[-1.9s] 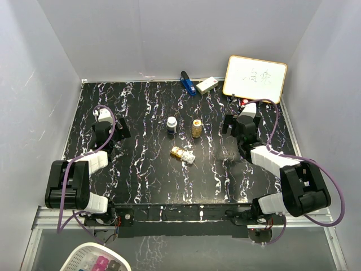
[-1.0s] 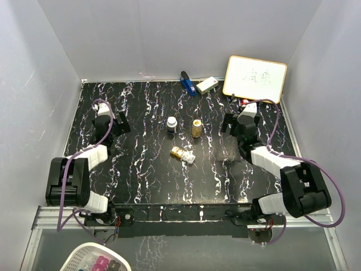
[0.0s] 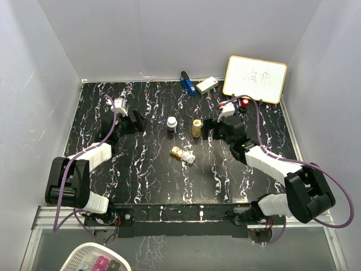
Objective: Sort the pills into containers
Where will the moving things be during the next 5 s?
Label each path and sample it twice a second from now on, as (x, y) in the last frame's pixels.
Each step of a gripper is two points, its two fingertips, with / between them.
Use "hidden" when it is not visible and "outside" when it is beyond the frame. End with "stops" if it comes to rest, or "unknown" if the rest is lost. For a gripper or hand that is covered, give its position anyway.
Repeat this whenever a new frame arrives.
yellow and clear pill organizer: (183, 155) (183, 155) (183, 155) (183, 155) (182, 153) (181, 150) (180, 145) (178, 141) (176, 139) (172, 141) (172, 141)
robot's left gripper: (133, 122)/(148, 121) (141, 136)/(153, 135) (146, 140)/(155, 139) (147, 140)/(155, 139) (147, 140)/(156, 139) (148, 140)/(155, 139) (154, 136)/(160, 137) (164, 135)/(165, 136) (165, 132)/(167, 134) stops
robot's right gripper: (201, 128)/(219, 124) (191, 147)/(208, 140) (186, 163)/(201, 155) (181, 161)/(196, 152) (182, 162)/(195, 155) (185, 159)/(192, 155) (183, 151)/(190, 146) (182, 148)/(188, 143) (181, 148)/(187, 143) (176, 150)/(182, 144) (176, 150)/(182, 144)

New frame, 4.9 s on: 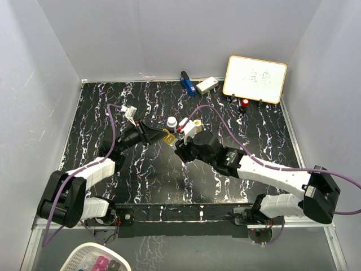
robot's left gripper: (166, 132)/(167, 133) (164, 131)/(165, 132) (161, 127)/(163, 128) (160, 127)/(162, 128) (160, 127)/(162, 127) (160, 127)/(163, 127) (161, 126)/(163, 127) (160, 128)/(162, 128) stops
robot's right gripper: (176, 150)/(182, 144) (173, 149)/(186, 137) (174, 145)/(185, 135) (172, 149)/(185, 137) (177, 146)/(185, 139) (179, 140)/(186, 135) (180, 139)/(187, 134) (179, 139)/(193, 128) (172, 147)/(184, 135) (170, 150)/(181, 138) (168, 148)/(178, 137)

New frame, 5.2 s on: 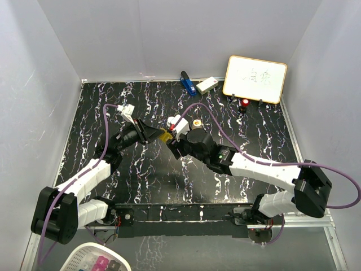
robot's right gripper: (168, 145)/(177, 136) (171, 142)/(174, 139) (165, 147)/(180, 131) (167, 145)/(180, 131) (168, 147)/(178, 135) (170, 145)/(176, 138) (171, 146)/(177, 138) (171, 142)/(181, 131) (173, 137)/(184, 126) (172, 146)/(184, 133) (171, 150)/(182, 138)

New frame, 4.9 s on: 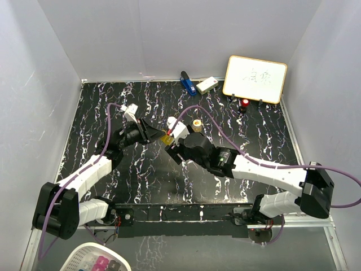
robot's right gripper: (170, 150)/(182, 137) (173, 146)/(182, 137) (176, 143)/(182, 137) (176, 138)/(191, 128) (172, 147)/(186, 133) (173, 147)/(186, 135) (176, 143)/(186, 134) (177, 139)/(186, 132) (176, 140)/(187, 131) (179, 145)/(192, 133) (182, 152)/(192, 142)

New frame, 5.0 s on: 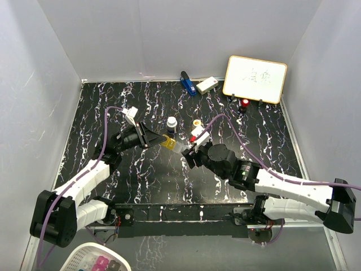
yellow and clear pill organizer: (174, 145) (176, 148) (176, 145) (175, 144) (173, 149) (170, 153) (167, 157) stops
robot's left gripper: (165, 138)/(167, 138) (166, 141)/(168, 140) (166, 140)/(168, 139) (163, 142)/(169, 139) (149, 139)/(159, 139) (147, 141)/(159, 140) (148, 142)/(160, 140) (148, 141)/(160, 140) stops
robot's right gripper: (182, 152)/(192, 142) (184, 148)/(191, 142) (186, 146)/(187, 145) (185, 147)/(186, 146) (180, 153)/(182, 152) (178, 154)/(179, 153) (175, 158)/(176, 157) (170, 160)/(180, 153) (173, 135)/(187, 128) (191, 120)/(205, 116) (193, 123)/(205, 120)

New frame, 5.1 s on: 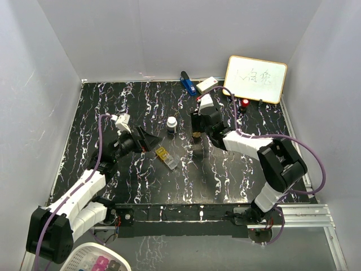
clear bottle of yellow pills: (196, 129) (196, 129) (196, 126) (191, 121) (175, 132) (168, 140) (166, 142) (165, 143) (163, 140) (160, 134) (159, 132)
robot's left gripper: (150, 139)/(162, 138) (150, 140)/(162, 138) (151, 138)/(162, 137) (154, 135)/(165, 139) (160, 138)/(167, 146) (167, 144)/(171, 152) (168, 146)/(170, 152) (167, 145)/(170, 151) (164, 141)/(168, 147) (160, 136)/(166, 142) (159, 135)/(165, 140)
robot's right gripper: (193, 122)/(203, 120) (193, 123)/(200, 122) (193, 120)/(201, 118) (188, 115)/(196, 112) (173, 127)/(178, 123) (162, 139)/(167, 134) (162, 138)/(166, 133) (158, 139)/(169, 128) (162, 124)/(176, 114) (157, 124)/(171, 118) (157, 128)/(167, 123)

